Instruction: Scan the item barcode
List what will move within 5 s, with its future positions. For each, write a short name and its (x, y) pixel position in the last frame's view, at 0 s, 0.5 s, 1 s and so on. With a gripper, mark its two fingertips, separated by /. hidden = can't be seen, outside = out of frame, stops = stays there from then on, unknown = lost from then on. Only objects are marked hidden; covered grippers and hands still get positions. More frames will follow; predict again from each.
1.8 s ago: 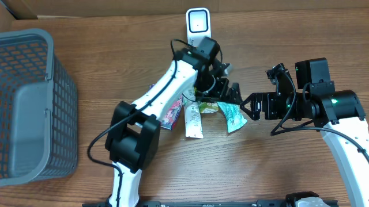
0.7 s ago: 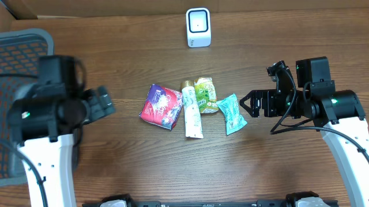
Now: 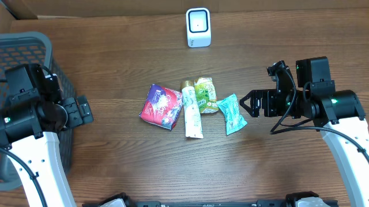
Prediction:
teal packet: (232, 114) (232, 114) (232, 114) (232, 114) (232, 114) (232, 115) (232, 115) (255, 97) (251, 98) (247, 100) (246, 100)
robot's left gripper: (49, 123)/(85, 111) (90, 85)/(124, 85) (119, 77)/(151, 83) (124, 78)/(154, 83) stops
robot's right gripper: (240, 103)/(265, 101) (241, 102)/(264, 99) (236, 105)/(256, 103) (235, 108)/(247, 107) (232, 109)/(244, 107) (231, 110)/(240, 108) (233, 110)/(234, 110) (258, 93)/(258, 93) (243, 95)/(264, 102) (246, 90)/(246, 90) (243, 94)/(243, 94)

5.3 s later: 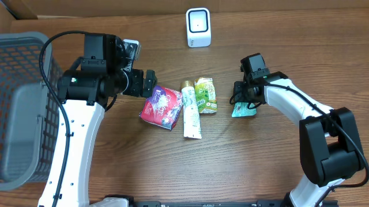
teal packet: (246, 99) (246, 102) (246, 102) (247, 103) (248, 108) (248, 109) (248, 109) (251, 110) (251, 110) (250, 110) (248, 110)
robot's right gripper: (240, 96)/(242, 96) (238, 90)/(248, 91) (251, 102)/(251, 102) (247, 105)/(253, 107) (241, 99)/(263, 105) (231, 86)/(252, 84) (220, 102)/(237, 98) (241, 92)/(260, 94) (263, 81)/(283, 90) (254, 103)/(267, 109) (252, 111)/(257, 113)

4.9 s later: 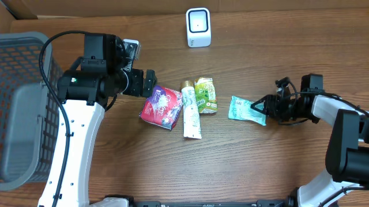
teal packet: (248, 111) (245, 107) (238, 103) (226, 99) (219, 98) (219, 98) (218, 94) (218, 66) (219, 33) (218, 8) (210, 15)
robot's left gripper: (124, 76)/(154, 81) (124, 76)/(154, 81) (124, 76)/(154, 81) (124, 76)/(154, 81) (124, 76)/(154, 81) (120, 73)/(151, 77) (103, 80)/(134, 82) stops
robot's right gripper: (251, 109)/(259, 112) (253, 111)/(253, 111) (259, 84)/(259, 84) (231, 93)/(232, 93) (231, 95)/(231, 95) (231, 96)/(231, 95) (229, 90)/(229, 90) (241, 62)/(241, 62) (229, 10)/(229, 10) (220, 14)/(220, 13) (212, 18)/(212, 18)

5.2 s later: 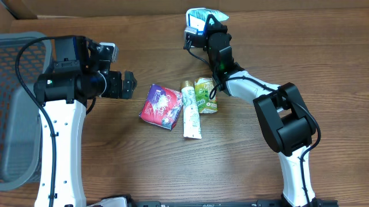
teal packet: (208, 16) (211, 18) (216, 12) (237, 71) (296, 77) (322, 88) (335, 89) stops
robot's right gripper: (211, 18)/(211, 18) (214, 19)/(214, 19) (235, 24)/(235, 24) (251, 76)/(251, 76) (308, 83)/(308, 83) (329, 93)/(329, 93) (333, 74)/(344, 99) (268, 61)/(287, 75) (207, 89)/(225, 92) (203, 92)/(216, 94) (205, 91)/(211, 93)

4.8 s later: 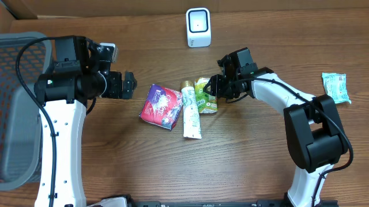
green and yellow packet: (206, 95) (204, 95) (204, 81) (205, 67) (218, 42) (220, 36) (221, 29) (222, 21) (223, 11) (215, 7) (203, 13)
robot's right gripper: (204, 90)/(212, 92) (206, 92)/(206, 92) (210, 84)/(210, 84) (207, 65)/(207, 65) (223, 37)/(223, 37) (223, 33)/(223, 33) (221, 45)/(221, 45) (218, 64)/(218, 64) (226, 12)/(226, 12) (212, 5)/(212, 5) (197, 15)/(197, 15)

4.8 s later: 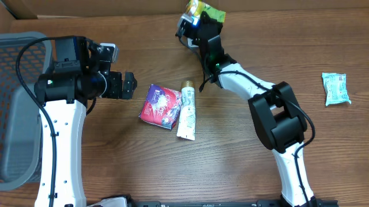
green and yellow packet: (205, 12) (199, 13) (193, 15) (192, 22) (214, 49) (267, 85) (293, 91) (299, 92) stops
robot's right gripper: (203, 16)/(203, 16) (193, 17)/(193, 16) (191, 17)/(191, 17) (192, 26)/(192, 26) (218, 61)/(218, 61) (269, 82)/(269, 82) (297, 88)/(298, 88) (303, 84)/(315, 95) (253, 61)/(270, 73) (196, 101)/(211, 105) (187, 106)/(195, 109)

